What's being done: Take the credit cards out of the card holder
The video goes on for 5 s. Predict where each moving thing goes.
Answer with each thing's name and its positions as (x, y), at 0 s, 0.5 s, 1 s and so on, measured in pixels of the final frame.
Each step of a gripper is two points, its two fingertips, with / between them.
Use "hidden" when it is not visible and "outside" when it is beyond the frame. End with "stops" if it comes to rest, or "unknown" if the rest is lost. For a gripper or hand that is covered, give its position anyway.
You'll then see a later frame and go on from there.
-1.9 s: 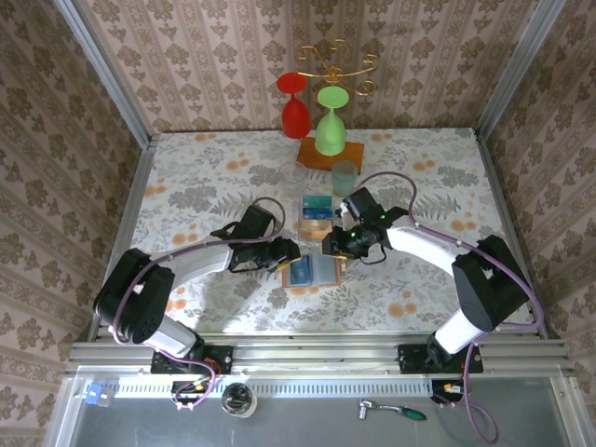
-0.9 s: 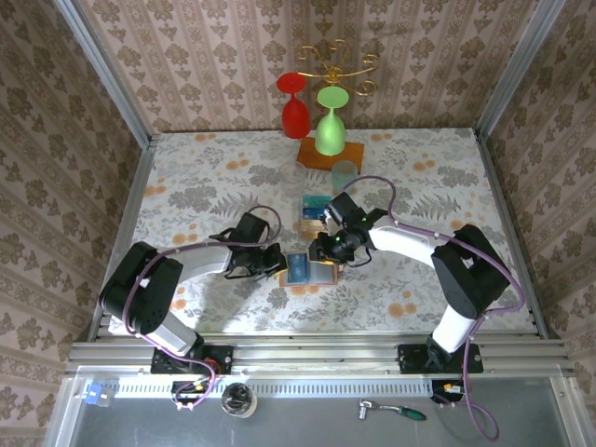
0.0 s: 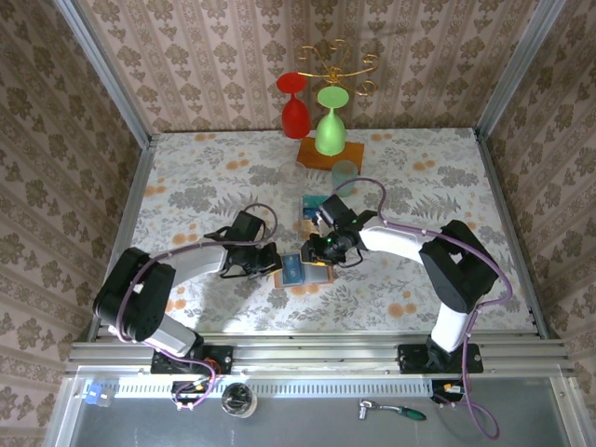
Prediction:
robot's right gripper: (303, 260)/(312, 262) (299, 263)/(305, 264) (295, 264)/(300, 265) (294, 265)/(300, 266) (298, 264)/(304, 265) (300, 263)/(306, 263) (300, 259)/(307, 259) (303, 263)/(310, 263) stops

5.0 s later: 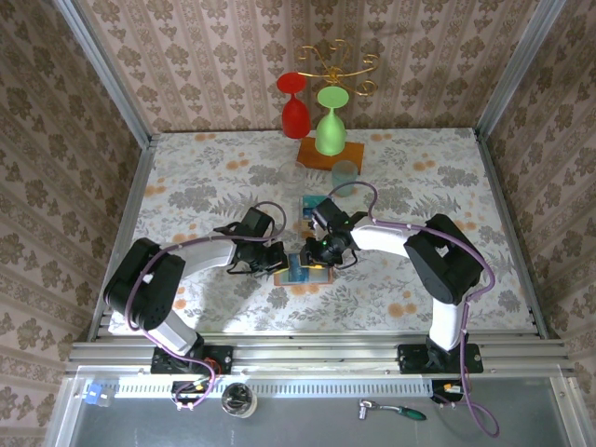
blue credit card: (298, 268) (298, 268) (297, 267) (301, 266) (310, 256) (320, 246) (330, 236) (329, 215) (323, 211) (320, 211) (318, 212)
robot's left gripper: (285, 267)/(286, 267) (287, 267)/(287, 267) (286, 267)/(287, 267) (286, 267)/(287, 267) (286, 267)/(287, 267) (286, 266)/(286, 266) (289, 267)/(289, 266) (281, 269)/(282, 268) (278, 267)/(278, 267) (274, 267)/(275, 267) (272, 264)/(272, 264)
robot's right gripper: (303, 264)/(311, 265) (303, 263)/(308, 265) (300, 261)/(304, 262) (305, 259)/(307, 260) (316, 256)/(317, 256) (322, 246)/(323, 246) (331, 231)/(331, 231) (330, 214)/(330, 213) (323, 201)/(323, 201) (319, 204)/(320, 204) (318, 209)/(319, 203)

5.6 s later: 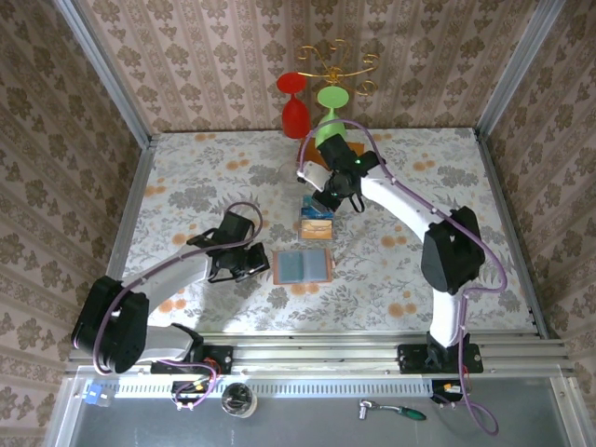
robot's left gripper: (266, 268)/(267, 267) (271, 264)/(272, 264) (275, 265)/(276, 265) (276, 268)/(276, 268) (275, 269)/(276, 269) (276, 269)/(276, 269) (275, 269)/(276, 269) (275, 269)/(276, 269) (274, 270)/(274, 270) (277, 261)/(277, 261) (281, 262)/(288, 259)
robot's right gripper: (318, 204)/(322, 198) (310, 227)/(314, 226) (302, 242)/(307, 242) (293, 251)/(300, 252) (288, 258)/(297, 259) (286, 268)/(294, 268) (286, 267)/(295, 267) (291, 267)/(299, 267) (294, 267)/(302, 268) stops

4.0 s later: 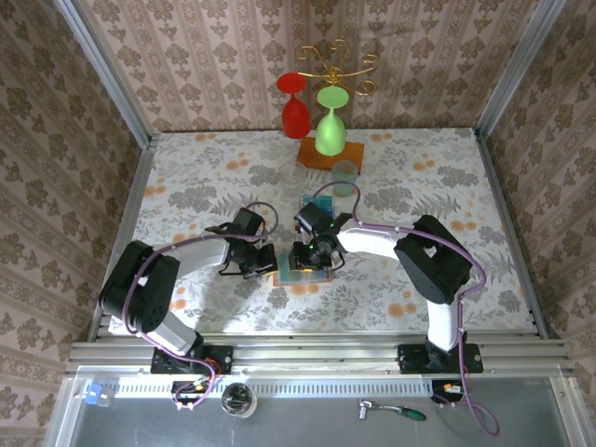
robot's left gripper: (274, 270)/(275, 269) (276, 262)/(276, 262) (280, 262)/(287, 258) (284, 263)/(291, 260) (289, 262)/(292, 260) (292, 256)/(295, 254) (301, 256)/(307, 253) (315, 258)/(325, 253) (319, 259)/(330, 254) (320, 259)/(330, 254) (309, 250)/(319, 244)
robot's right gripper: (294, 267)/(302, 268) (295, 266)/(303, 268) (296, 265)/(303, 267) (296, 262)/(303, 265) (297, 262)/(303, 265) (299, 255)/(306, 257) (313, 243)/(320, 246) (328, 237)/(335, 240) (332, 242)/(339, 245) (332, 242)/(338, 245) (322, 247)/(329, 249)

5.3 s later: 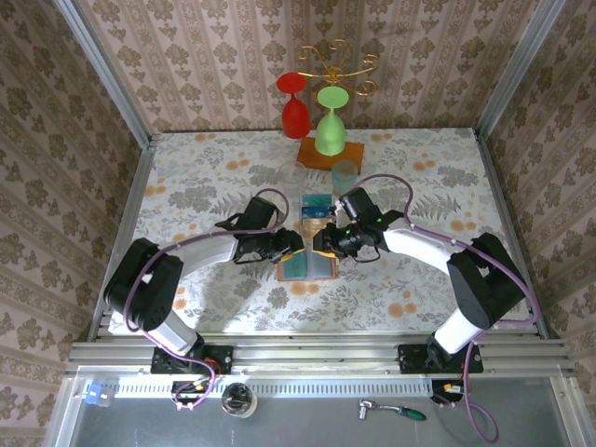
robot's left gripper: (293, 254)/(303, 248) (279, 256)/(287, 250) (282, 258)/(284, 257) (283, 261)/(283, 261) (281, 265)/(282, 265) (281, 266)/(282, 265) (280, 266)/(281, 266) (282, 259)/(283, 259) (289, 262)/(289, 261) stops
robot's right gripper: (312, 249)/(319, 251) (298, 248)/(305, 250) (297, 252)/(304, 254) (295, 253)/(302, 255) (294, 255)/(300, 258) (296, 259)/(303, 261) (301, 260)/(308, 262) stops

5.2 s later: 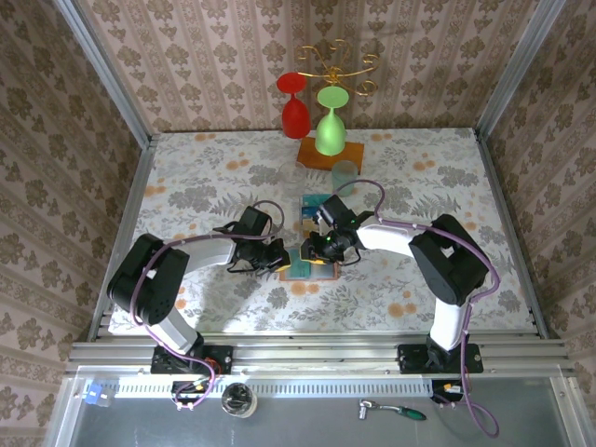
teal credit card: (300, 264) (300, 264) (299, 264) (299, 264) (304, 263) (310, 260) (318, 253) (330, 239) (324, 211) (320, 199) (319, 199)
robot's left gripper: (289, 265)/(289, 264) (289, 265)/(289, 264) (289, 265)/(289, 264) (288, 265)/(289, 264) (288, 265)/(289, 264) (288, 265)/(289, 264) (288, 262)/(289, 262) (284, 257)/(285, 257) (282, 257)/(283, 257) (277, 259)/(278, 258) (273, 258)/(274, 257)
robot's right gripper: (303, 258)/(311, 260) (304, 260)/(311, 262) (303, 261)/(308, 262) (305, 260)/(308, 261) (311, 257)/(312, 258) (315, 256)/(316, 257) (322, 247)/(322, 247) (336, 232)/(337, 232) (336, 212)/(336, 211) (324, 196)/(324, 195) (321, 194)/(321, 194)

